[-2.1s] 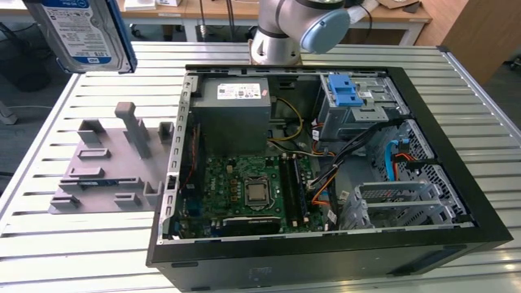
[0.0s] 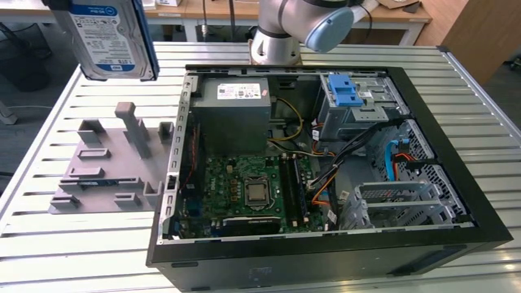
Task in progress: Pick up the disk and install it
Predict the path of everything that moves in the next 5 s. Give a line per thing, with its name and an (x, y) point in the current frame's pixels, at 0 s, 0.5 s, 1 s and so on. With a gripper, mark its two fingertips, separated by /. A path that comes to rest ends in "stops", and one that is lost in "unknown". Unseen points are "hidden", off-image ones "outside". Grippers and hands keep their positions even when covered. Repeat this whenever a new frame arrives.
hard disk in blue caddy: (107, 34) (109, 33) (110, 32) (113, 33) (116, 34) stops
black robot gripper: (59, 10)/(67, 5) (61, 9)/(69, 4) (62, 8)/(70, 3) (66, 9)/(73, 4) (68, 10)/(76, 5) (69, 9)/(76, 5) (69, 9)/(77, 4) stops

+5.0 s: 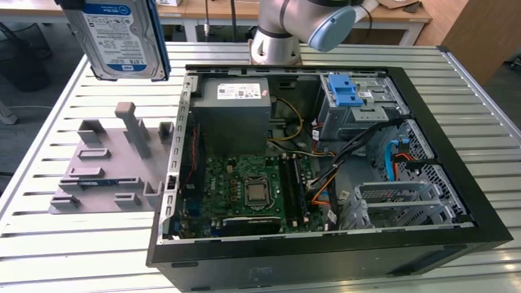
hard disk in blue caddy: (120, 33) (124, 34) (129, 36) (135, 37) (141, 39) (146, 41) (151, 43) (156, 45) (162, 47) (168, 50) (174, 52)
black robot gripper: (73, 10)/(81, 5) (79, 10)/(86, 5) (85, 11)/(91, 7) (90, 13)/(97, 9) (96, 16)/(102, 10) (102, 18)/(108, 12) (108, 21)/(114, 15) (114, 23)/(119, 17) (119, 25)/(124, 19) (126, 28)/(131, 22) (131, 30)/(136, 24)

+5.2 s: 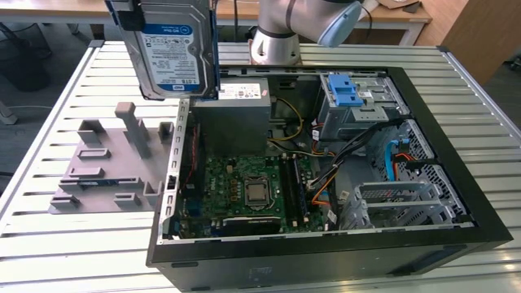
hard disk in blue caddy: (176, 53) (182, 55) (189, 57) (196, 59) (204, 61) (210, 63) (218, 65) (225, 67) (233, 70) (241, 72) (248, 74)
black robot gripper: (133, 31)/(138, 25) (141, 33)/(145, 27) (148, 35)/(152, 29) (156, 38)/(159, 32) (164, 40)/(167, 34) (170, 42)/(173, 35) (178, 44)/(181, 37) (186, 46)/(189, 40) (196, 49)/(198, 43) (205, 51)/(207, 45) (213, 53)/(215, 47)

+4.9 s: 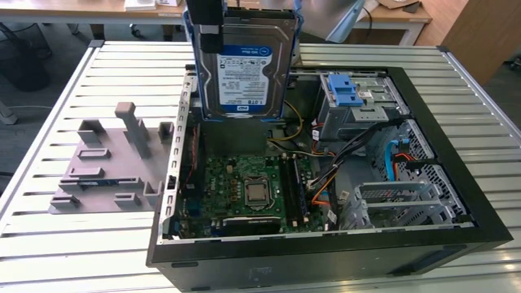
hard disk in blue caddy: (247, 73) (255, 75) (262, 77) (269, 79) (278, 80) (285, 82) (290, 82) (294, 82) (300, 81) stops
black robot gripper: (212, 53)/(213, 46) (220, 56)/(221, 48) (229, 58)/(230, 50) (237, 59)/(238, 52) (246, 61)/(247, 54) (255, 63)/(255, 56) (260, 64)/(260, 57) (265, 64)/(264, 56) (272, 63)/(271, 56) stops

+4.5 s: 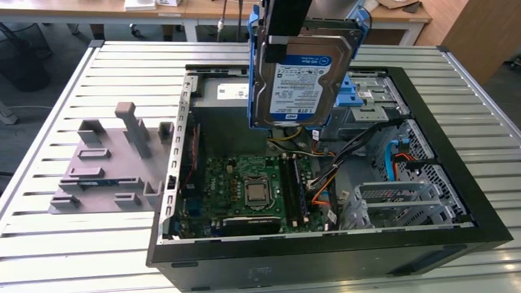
hard disk in blue caddy: (303, 81) (303, 81) (303, 81) (304, 83) (306, 85) (307, 87) (308, 93) (310, 97) (315, 98) (319, 102) (324, 106)
black robot gripper: (275, 63)/(274, 55) (275, 63)/(274, 55) (276, 64)/(275, 56) (277, 66)/(276, 59) (278, 68)/(277, 61) (279, 70)/(278, 63) (280, 77)/(279, 69) (282, 81)/(281, 73) (287, 83)/(286, 75) (292, 87)/(290, 79) (296, 92)/(294, 84)

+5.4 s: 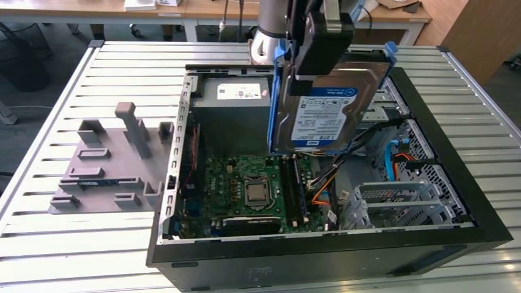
hard disk in blue caddy: (327, 109) (331, 113) (335, 118) (339, 122) (343, 126) (349, 129) (356, 131) (363, 133) (368, 138) (371, 142) (379, 144)
black robot gripper: (300, 95)/(298, 87) (304, 100)/(302, 92) (308, 105)/(306, 97) (312, 110)/(310, 102) (317, 115)/(314, 106) (324, 119)/(321, 110) (331, 122)/(328, 113) (340, 125)/(337, 115) (345, 129)/(341, 119) (349, 134)/(344, 124) (357, 137)/(352, 127)

